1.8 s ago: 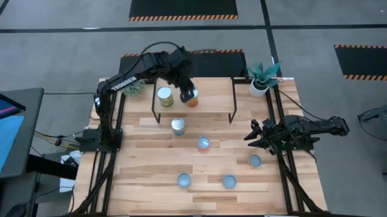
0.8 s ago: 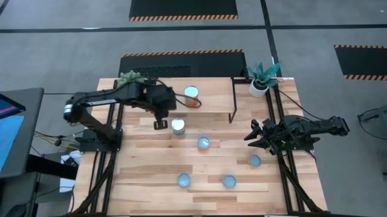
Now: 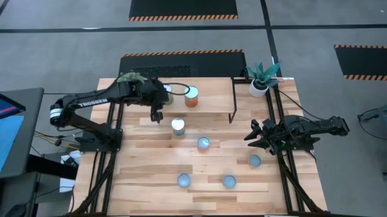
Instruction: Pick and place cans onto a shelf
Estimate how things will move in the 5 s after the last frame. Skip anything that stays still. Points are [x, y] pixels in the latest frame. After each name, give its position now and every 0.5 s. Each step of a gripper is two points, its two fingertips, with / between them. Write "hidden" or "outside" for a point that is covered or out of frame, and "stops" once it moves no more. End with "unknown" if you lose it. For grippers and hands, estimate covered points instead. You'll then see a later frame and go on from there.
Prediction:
tall green can: [166, 95] [165, 86] stops
tall orange can: [191, 96] [191, 96] [191, 96] [191, 96] [191, 96] [191, 96] [191, 97] [190, 97] [185, 97] [177, 98] [169, 99]
robot's left gripper: [164, 100]/[165, 103] [162, 90]/[163, 93] [166, 95]/[166, 98] [164, 89]/[165, 91] [170, 96]/[171, 99] [201, 81]/[202, 83] [208, 82]/[208, 82] [206, 92]/[206, 92] [199, 95]/[199, 95] [190, 97]/[190, 97] [182, 98]/[182, 98]

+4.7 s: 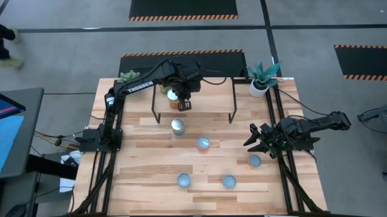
tall orange can: [174, 99] [169, 99] [169, 99] [169, 99] [169, 99] [170, 99] [170, 99] [165, 99] stops
robot's left gripper: [187, 97]/[187, 97] [181, 98]/[181, 98] [180, 95]/[180, 95] [180, 95]/[180, 95] [175, 91]/[175, 91] [170, 95]/[170, 95] [180, 96]/[180, 96] [174, 95]/[174, 95] [156, 93]/[156, 93] [149, 84]/[149, 84] [148, 95]/[148, 95]

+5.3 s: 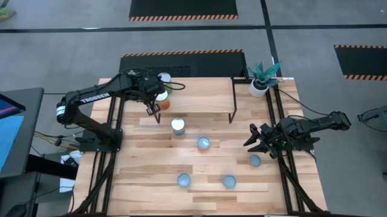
small silver can: [229, 181] [229, 181] [229, 181] [229, 181] [229, 181] [229, 181] [229, 181] [229, 181] [228, 181] [224, 178] [220, 174]
small orange can: [255, 161] [255, 161] [255, 161] [255, 161] [255, 161] hidden hidden hidden [235, 153] [233, 153] [232, 152]
robot's left gripper: [151, 95]/[151, 95] [155, 96]/[155, 96] [144, 103]/[144, 103] [141, 138]/[141, 138] [155, 147]/[155, 147] [157, 144]/[157, 144] [158, 140]/[158, 140] stops
robot's right gripper: [248, 151]/[244, 145] [248, 151]/[244, 145] [248, 151]/[244, 145] [248, 151]/[244, 145] [255, 150]/[250, 144] [247, 164]/[246, 161] [255, 162]/[255, 162] [255, 158]/[255, 158] [232, 144]/[232, 143] [237, 172]/[238, 172] [233, 186]/[233, 186]

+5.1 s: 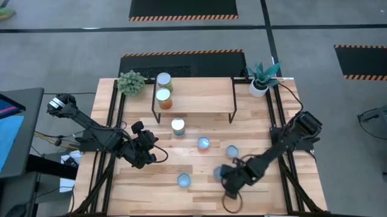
small yellow can: [184, 180] [184, 180] [184, 180] [185, 179] [190, 172] [195, 165] [192, 160] [187, 154] [186, 148] [186, 144] [186, 141]
small silver can: [220, 174] [211, 166] [205, 159] [205, 157] [205, 156] [206, 156] hidden hidden [206, 156] hidden hidden
robot's left gripper: [158, 139]/[158, 139] [158, 140]/[158, 140] [158, 139]/[158, 139] [162, 157]/[162, 157] [175, 192]/[175, 192] [189, 173]/[189, 173] [188, 176]/[188, 176] [182, 175]/[182, 175] [189, 162]/[189, 162] [180, 165]/[180, 165] [172, 162]/[172, 162]
robot's right gripper: [227, 182]/[227, 181] [221, 180]/[221, 180] [210, 164]/[210, 164] [216, 180]/[216, 179] [214, 173]/[214, 173] [213, 167]/[213, 166] [202, 171]/[202, 171] [194, 161]/[194, 161] [216, 172]/[216, 171] [203, 158]/[203, 157] [202, 144]/[202, 143]

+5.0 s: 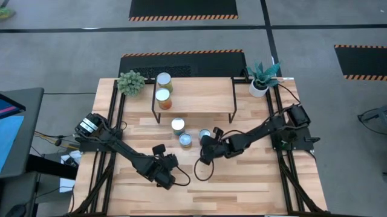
tall blue can: [178, 127] [178, 127] [178, 127] [178, 127] [178, 127] [178, 127] [178, 127] [178, 127] [181, 118] [185, 108] [187, 99]
robot's left gripper: [172, 162]/[172, 162] [173, 160]/[173, 160] [176, 142]/[176, 142] [176, 135]/[175, 137] [173, 126]/[172, 133] [175, 126]/[174, 133] [175, 127]/[174, 133] [176, 130]/[175, 131] [174, 136]/[174, 136] [179, 136]/[179, 136] [183, 90]/[183, 90]
robot's right gripper: [202, 144]/[202, 143] [202, 142]/[202, 141] [220, 147]/[220, 147] [230, 144]/[230, 143] [228, 133]/[228, 132] stops

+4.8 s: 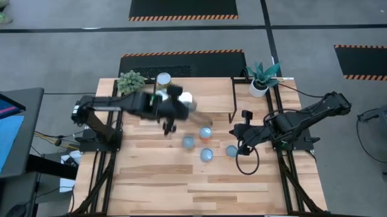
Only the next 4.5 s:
tall blue can: [187, 102] [187, 93] [187, 87] [184, 87] stops
robot's left gripper: [183, 107]/[183, 107] [182, 82]/[182, 82] [183, 89]/[183, 89] [181, 88]/[181, 88] [180, 85]/[180, 87] [181, 102]/[181, 105] [165, 152]/[164, 155] [187, 147]/[186, 150] stops
robot's right gripper: [230, 133]/[230, 132] [231, 134]/[231, 133] [231, 134]/[231, 133] [231, 134]/[231, 133] [231, 134]/[231, 133] [232, 134]/[232, 133] [233, 135]/[233, 134] [236, 140]/[236, 139] stops

